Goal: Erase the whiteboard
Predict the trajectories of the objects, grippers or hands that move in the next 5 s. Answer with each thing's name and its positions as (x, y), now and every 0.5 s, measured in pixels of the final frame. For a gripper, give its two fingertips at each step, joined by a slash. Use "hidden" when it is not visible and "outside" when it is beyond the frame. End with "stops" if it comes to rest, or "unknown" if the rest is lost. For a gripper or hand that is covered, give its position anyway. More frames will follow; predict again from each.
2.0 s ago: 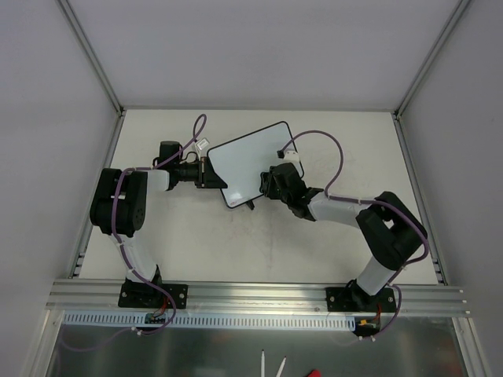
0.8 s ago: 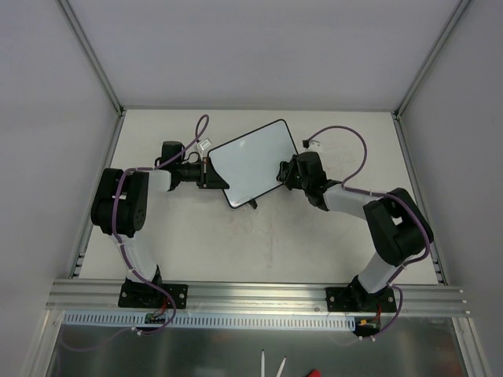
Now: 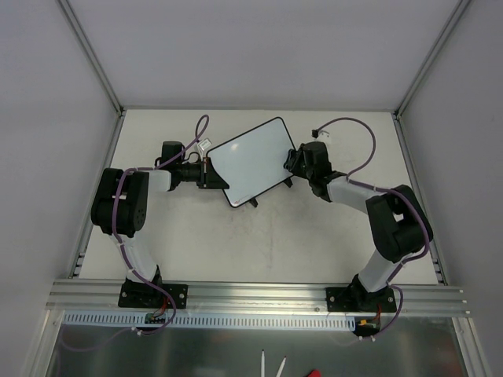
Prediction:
black bone-shaped eraser: (290, 160) (299, 156) (296, 157) (289, 161) (288, 161) (293, 160) (291, 160) (285, 163) (278, 169) (267, 174) (248, 185)
robot's right gripper: (291, 162)/(294, 163) (299, 158)/(303, 159) (296, 159)/(299, 161) (286, 164)/(290, 165) (289, 163)/(292, 164) (295, 161)/(298, 163) (293, 161)/(296, 163) (283, 169)/(286, 170) (277, 172)/(280, 173) (265, 177)/(269, 177) (247, 188)/(251, 188)

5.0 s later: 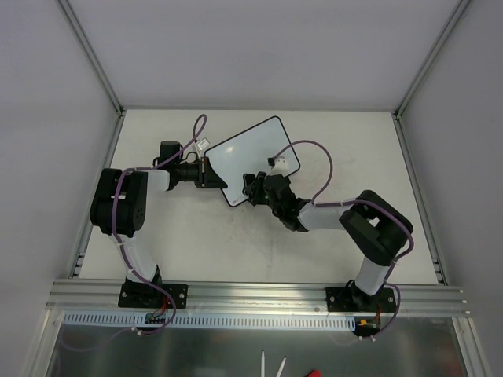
black bone-shaped eraser: (248, 185) (234, 201) (220, 218) (245, 218) (279, 231) (293, 236) stops
robot's left gripper: (228, 185)/(228, 185) (228, 185)/(228, 185) (228, 185)/(228, 185) (228, 185)/(228, 185) (228, 185)/(228, 185) (227, 186)/(229, 186) (224, 186)/(226, 187) (216, 186)/(224, 187) (202, 191)/(216, 194) (178, 194)/(199, 196) (174, 201)/(196, 201)
robot's right gripper: (247, 188)/(250, 188) (229, 203)/(233, 202) (221, 220)/(224, 219) (251, 215)/(254, 214) (282, 242)/(297, 236) (281, 242)/(300, 234) (283, 239)/(306, 231) (286, 232)/(311, 224) (293, 216)/(318, 210) (314, 202)/(341, 201) (318, 200)/(345, 200)

